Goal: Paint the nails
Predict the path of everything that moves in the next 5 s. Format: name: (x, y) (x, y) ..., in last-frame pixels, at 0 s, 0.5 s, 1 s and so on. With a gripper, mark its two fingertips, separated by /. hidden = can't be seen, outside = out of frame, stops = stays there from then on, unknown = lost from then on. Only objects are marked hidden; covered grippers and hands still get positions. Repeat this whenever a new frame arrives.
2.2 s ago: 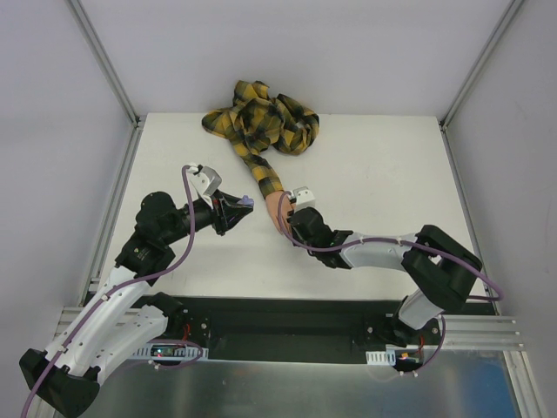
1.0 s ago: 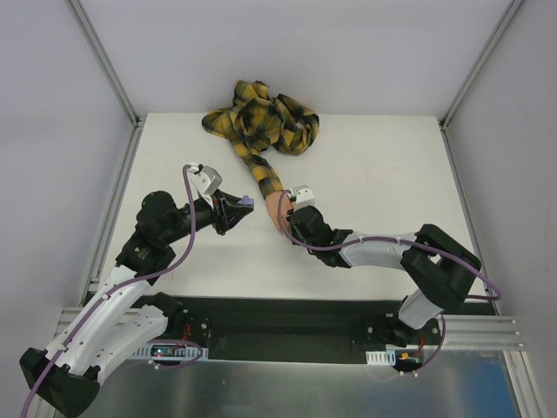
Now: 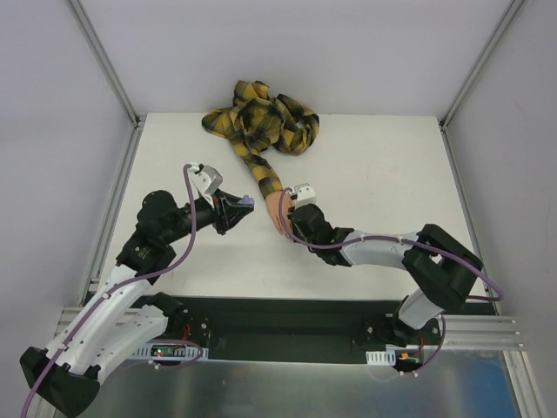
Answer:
purple nail polish bottle: (245, 202) (245, 202) (245, 202) (247, 206) (254, 221) (262, 236) (266, 247) stops
black nail polish brush cap: hidden hidden hidden hidden hidden hidden (291, 229) (269, 236) stops
robot's left gripper: (251, 202)/(253, 205) (251, 202)/(253, 205) (251, 202)/(253, 205) (251, 202)/(253, 205) (252, 203)/(254, 206) (265, 226)/(266, 229) (272, 249)/(271, 253) stops
robot's right gripper: (292, 223)/(296, 222) (292, 225)/(295, 225) (293, 229)/(296, 228) (293, 229)/(296, 228) (293, 220)/(296, 219) (314, 214)/(317, 212) (289, 225)/(292, 221) (266, 232)/(268, 229) stops

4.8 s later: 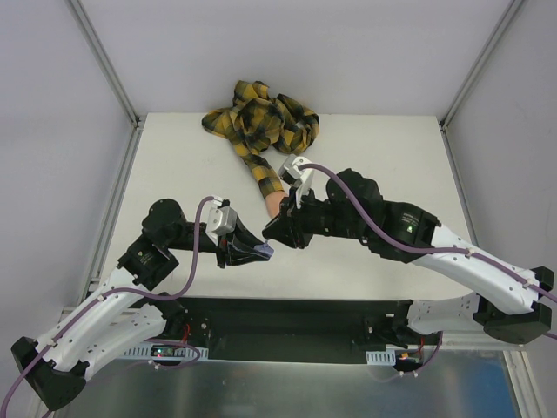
purple nail polish bottle: (264, 250) (263, 250) (261, 248) (258, 250) (259, 249) (263, 252) (264, 262) (263, 262) (261, 254) (250, 236) (260, 236)
black nail polish brush cap: (266, 234) (266, 236) (264, 239) (261, 242) (263, 241) (268, 244) (269, 254) (267, 254) (264, 246) (253, 228) (264, 227)
robot's left gripper: (270, 252)/(270, 257) (270, 252)/(269, 256) (268, 247)/(268, 251) (265, 249)/(266, 254) (266, 246)/(267, 250) (272, 257)/(271, 261) (271, 265)/(270, 269) (271, 265)/(269, 269) (270, 252)/(270, 256) (257, 233)/(258, 237) (269, 238)/(270, 242)
robot's right gripper: (264, 230)/(266, 227) (264, 232)/(266, 229) (260, 237)/(262, 234) (256, 242)/(259, 240) (254, 243)/(267, 235) (274, 252)/(285, 220) (273, 265)/(270, 246) (269, 260)/(267, 250) (265, 243)/(265, 243) (252, 223)/(252, 223) (263, 240)/(286, 219)

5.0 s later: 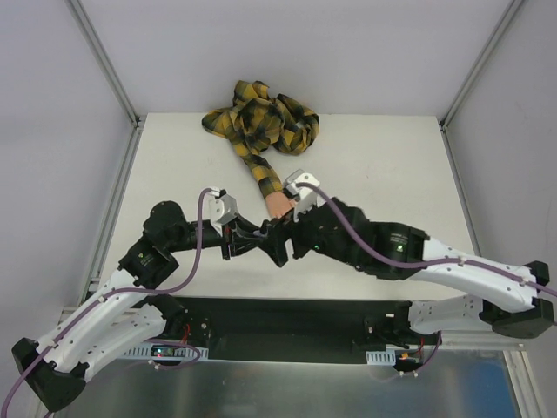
purple nail polish bottle: (260, 235) (261, 252) (262, 262) (259, 258) (249, 234) (262, 235) (264, 258) (263, 257) (251, 231) (258, 234) (262, 258)
black nail polish brush cap: (264, 226) (265, 244) (265, 254) (260, 249) (253, 226) (264, 226) (268, 249) (263, 248) (254, 224) (258, 226) (262, 250)
robot's left gripper: (269, 236)/(269, 239) (271, 262)/(269, 266) (269, 265)/(268, 270) (267, 255)/(266, 260) (258, 229)/(259, 233) (270, 237)/(271, 241) (272, 261)/(270, 265) (270, 255)/(269, 259) (257, 223)/(259, 227) (267, 235)/(268, 239) (269, 262)/(267, 266)
robot's right gripper: (260, 241)/(283, 221) (269, 258)/(270, 240) (265, 262)/(263, 251) (257, 248)/(257, 247) (252, 224)/(254, 223) (276, 233)/(294, 213) (266, 261)/(266, 246) (260, 249)/(260, 248) (251, 220)/(253, 219) (262, 242)/(279, 220) (265, 264)/(265, 249)

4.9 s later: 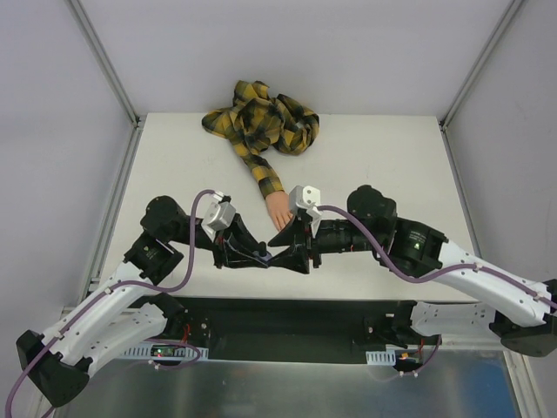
purple nail polish bottle: (262, 257) (261, 264) (259, 255) (254, 231) (264, 243) (266, 254) (266, 258) (266, 246) (262, 234) (269, 252) (268, 257)
black nail polish brush cap: (262, 248) (260, 255) (257, 247) (257, 223) (264, 234) (265, 244) (265, 247) (264, 236) (265, 225) (270, 242) (267, 247)
robot's left gripper: (270, 260)/(268, 264) (268, 265)/(266, 270) (268, 256)/(267, 260) (264, 231)/(265, 234) (273, 243)/(273, 246) (273, 258)/(272, 262) (273, 262)/(271, 266) (273, 240)/(273, 244) (272, 231)/(273, 234) (277, 257)/(276, 261) (275, 261)/(274, 265)
robot's right gripper: (267, 261)/(268, 245) (261, 261)/(260, 250) (252, 251)/(253, 247) (252, 226)/(265, 219) (268, 254)/(283, 226) (267, 257)/(272, 233) (260, 254)/(262, 236) (261, 231)/(262, 230) (261, 227)/(280, 212) (268, 233)/(277, 210) (263, 250)/(264, 233)

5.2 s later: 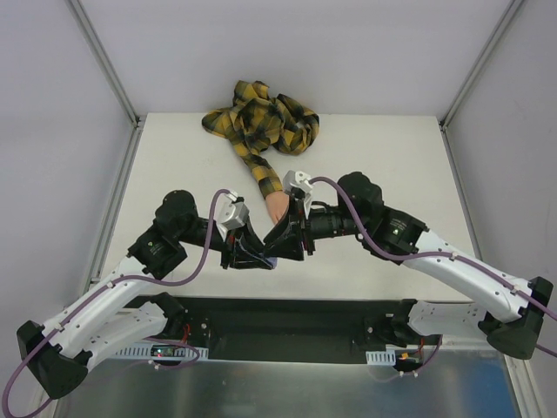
purple nail polish bottle: (268, 259) (267, 251) (268, 254) (269, 257) (268, 257) (266, 246) (264, 232) (268, 258) (266, 250) (265, 241) (265, 240)
black nail polish brush cap: (266, 249) (265, 242) (266, 244) (267, 246) (266, 247) (263, 237) (259, 224) (265, 248) (265, 241) (264, 232) (265, 231)
robot's left gripper: (275, 262)/(273, 265) (272, 242)/(273, 246) (275, 242)/(275, 245) (276, 259)/(275, 262) (275, 259)/(274, 263) (271, 242)/(271, 246) (268, 230)/(269, 234) (275, 261)/(274, 264) (273, 265)/(272, 269) (270, 240)/(270, 244) (270, 235)/(271, 239)
robot's right gripper: (263, 252)/(264, 241) (260, 233)/(261, 232) (269, 231)/(285, 209) (262, 249)/(266, 230) (262, 249)/(264, 240) (260, 236)/(261, 236) (269, 227)/(285, 215) (263, 248)/(268, 225) (260, 255)/(259, 250) (261, 234)/(262, 233) (268, 231)/(288, 213)

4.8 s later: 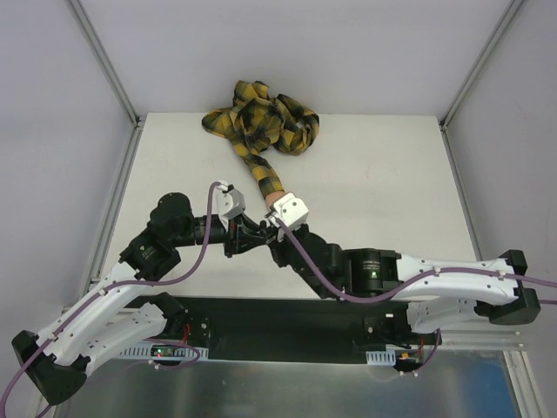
purple nail polish bottle: (264, 234) (269, 253) (268, 259) (262, 235) (266, 235) (270, 254) (266, 246) (260, 237) (268, 249) (270, 254) (263, 239)
black nail polish brush cap: (264, 226) (269, 244) (265, 249) hidden (265, 226) (268, 244) (266, 237) hidden (268, 241) (266, 244) hidden
robot's left gripper: (270, 234)/(270, 237) (275, 254)/(275, 258) (274, 259)/(273, 263) (268, 230)/(269, 234) (271, 232)/(272, 236) (276, 255)/(275, 259) (272, 244)/(272, 248) (269, 231)/(270, 234) (276, 247)/(276, 251) (276, 257)/(275, 260) (271, 236)/(272, 239)
robot's right gripper: (264, 228)/(271, 223) (268, 245)/(276, 222) (262, 251)/(263, 247) (261, 225)/(262, 224) (278, 222)/(296, 207) (263, 246)/(267, 231) (259, 236)/(260, 234) (260, 227)/(274, 216) (270, 239)/(279, 219) (262, 246)/(263, 240) (263, 228)/(264, 228)

